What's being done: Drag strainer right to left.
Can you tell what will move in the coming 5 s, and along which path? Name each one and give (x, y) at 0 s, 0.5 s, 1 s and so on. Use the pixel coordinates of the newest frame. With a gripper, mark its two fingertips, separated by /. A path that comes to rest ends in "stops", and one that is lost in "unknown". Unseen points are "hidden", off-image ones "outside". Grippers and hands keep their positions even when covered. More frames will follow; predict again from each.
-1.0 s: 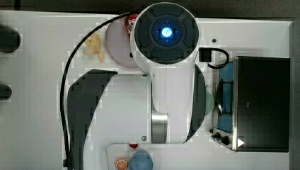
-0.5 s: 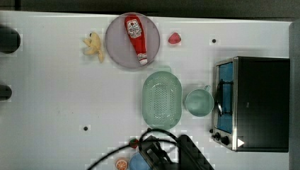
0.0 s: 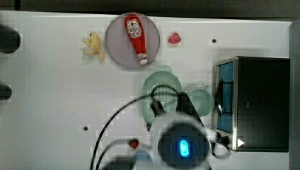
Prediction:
green oval strainer: (162, 100) (162, 100) (161, 100) (154, 100) (156, 101) (142, 100) (124, 101) (112, 100) (97, 100) (80, 101) (64, 101)
gripper: (172, 140)/(158, 113) (159, 134)/(153, 113) (151, 110)/(147, 90) (146, 115)/(144, 96) (141, 111)/(140, 92) (127, 108)/(126, 89) (112, 111)/(111, 93) (99, 108)/(98, 89) (84, 110)/(85, 91) (65, 108)/(66, 89) (60, 109)/(61, 90)

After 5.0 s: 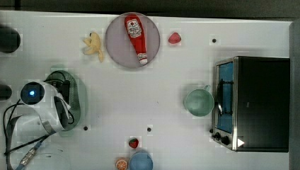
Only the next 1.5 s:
gripper: (59, 109)/(60, 90) (51, 110)/(51, 91) (60, 120)/(59, 101) (86, 70)/(74, 41)

